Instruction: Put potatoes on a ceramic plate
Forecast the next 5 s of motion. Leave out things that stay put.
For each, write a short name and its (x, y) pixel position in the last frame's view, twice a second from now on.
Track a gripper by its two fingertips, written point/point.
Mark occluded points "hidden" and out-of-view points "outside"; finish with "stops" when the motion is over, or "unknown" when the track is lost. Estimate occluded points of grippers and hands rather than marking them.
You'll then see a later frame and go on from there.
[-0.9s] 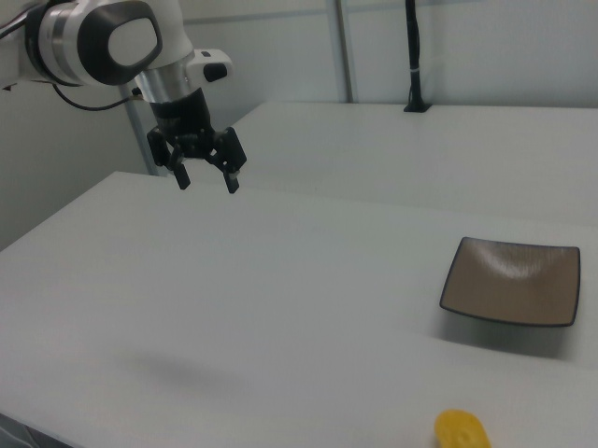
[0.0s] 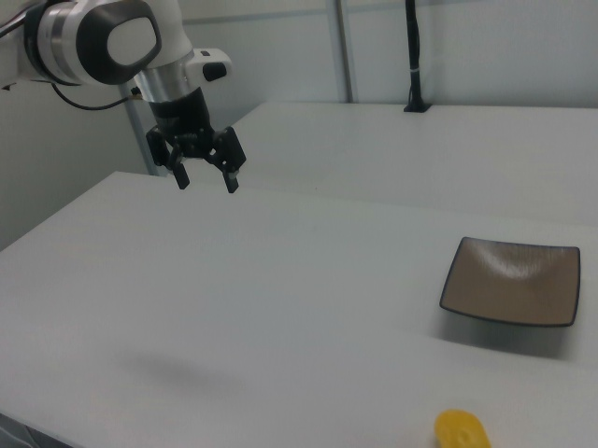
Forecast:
yellow potato: (462, 436) (462, 436) (462, 436) (462, 436) (462, 436) (462, 436) (462, 436) (462, 436) (462, 436) (461, 431) (458, 420)
gripper: (233, 190)/(188, 187) (230, 198)/(181, 197) (232, 212)/(184, 209) (255, 227)/(206, 222) (333, 248)/(274, 245) (416, 284)/(350, 287) (453, 331)/(389, 342) (457, 377)/(397, 393) (477, 395)/(420, 416) (495, 424)/outside (487, 436)/outside

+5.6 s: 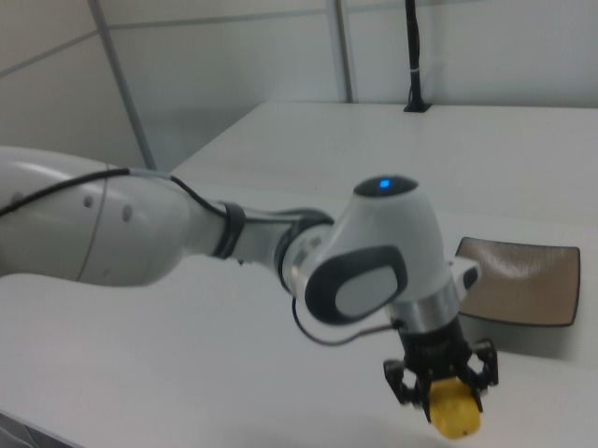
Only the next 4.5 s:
yellow potato: (454, 407) (456, 341) (458, 278) (506, 269) (506, 275) (506, 282) stops
gripper: (479, 411)/(435, 421) (464, 311)/(420, 309) (485, 282)/(445, 276) (533, 267)/(495, 262) (532, 276)/(497, 273) (528, 283)/(495, 280) (534, 272)/(487, 269) (487, 214)/(436, 212) (350, 192)/(296, 176) (239, 186)/(198, 168)

